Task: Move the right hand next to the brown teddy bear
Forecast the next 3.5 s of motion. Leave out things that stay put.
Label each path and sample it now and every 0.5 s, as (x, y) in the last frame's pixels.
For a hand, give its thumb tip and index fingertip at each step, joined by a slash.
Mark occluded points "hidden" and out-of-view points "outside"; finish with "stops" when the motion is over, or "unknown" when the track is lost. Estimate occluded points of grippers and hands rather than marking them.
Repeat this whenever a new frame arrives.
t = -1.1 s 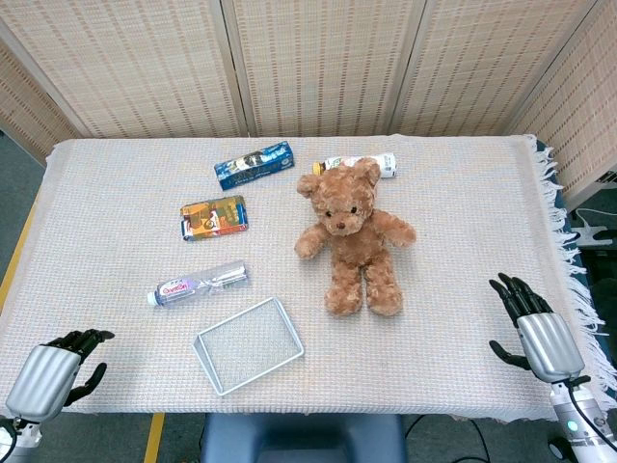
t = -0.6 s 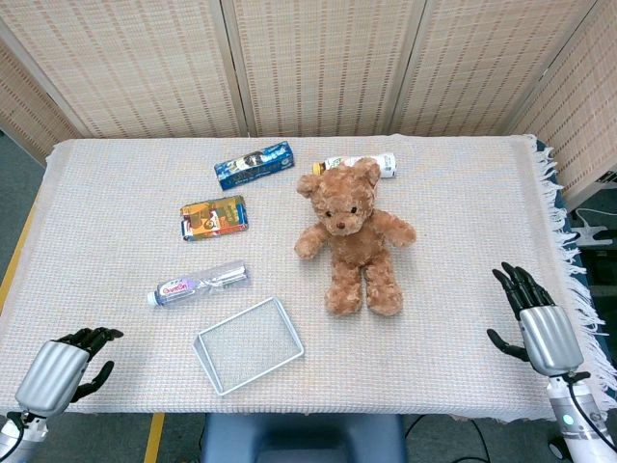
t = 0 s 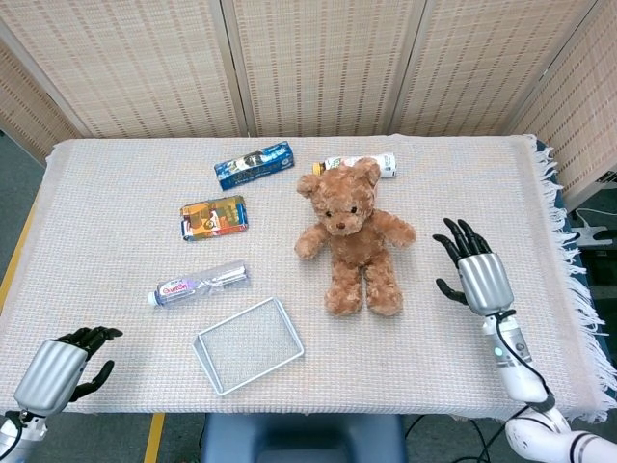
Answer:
right robot hand: (438, 281)/(433, 236) (412, 261)/(406, 224) (402, 251)/(398, 216) (399, 246)/(395, 215) (401, 244)/(398, 214) (403, 247)/(400, 216) (406, 244)/(403, 215) (401, 248)/(398, 220)

